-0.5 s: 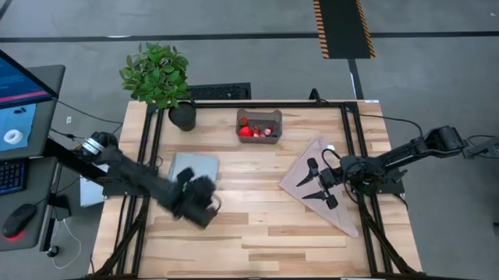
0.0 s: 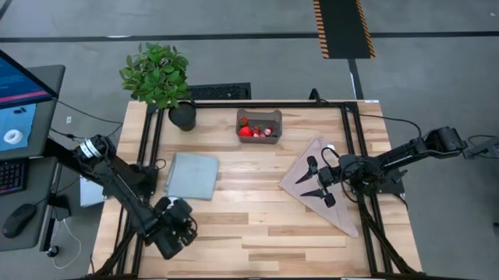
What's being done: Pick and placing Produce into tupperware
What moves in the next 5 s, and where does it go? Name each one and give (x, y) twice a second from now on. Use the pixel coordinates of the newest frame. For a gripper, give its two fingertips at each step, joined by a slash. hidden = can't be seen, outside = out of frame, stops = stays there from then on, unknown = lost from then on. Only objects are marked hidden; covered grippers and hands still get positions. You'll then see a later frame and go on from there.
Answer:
small dark red fruit: hidden hidden hidden hidden hidden (244, 144) (251, 121) (258, 121) (270, 128) stops
robot's left gripper: (187, 214)/(192, 220) (177, 219)/(182, 224) (180, 216)/(184, 221) (194, 218)/(194, 218) (216, 188)/(216, 188) (244, 148)/(244, 148) (250, 127)/(250, 127) (253, 124)/(254, 125) (255, 129)/(256, 134) (234, 175)/(232, 183) (214, 190)/(212, 198)
robot's right gripper: (300, 196)/(295, 183) (300, 196)/(295, 183) (300, 196)/(295, 183) (300, 196)/(295, 183) (300, 195)/(295, 182) (300, 195)/(295, 182) (300, 195)/(295, 182) (300, 195)/(295, 182) (302, 194)/(296, 181) (309, 199)/(301, 187) (320, 193)/(311, 181)

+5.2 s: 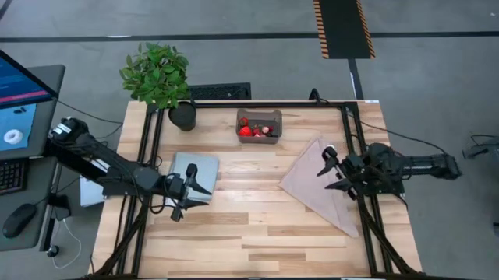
robot's left gripper: (212, 194)/(210, 203) (205, 180)/(204, 188) (202, 180)/(201, 188) (191, 176)/(189, 184) (193, 167)/(193, 175) stops
robot's right gripper: (323, 188)/(315, 176) (327, 190)/(319, 177) (326, 187)/(318, 175) (326, 183)/(319, 170) (320, 175)/(315, 163) (315, 176)/(311, 163) stops

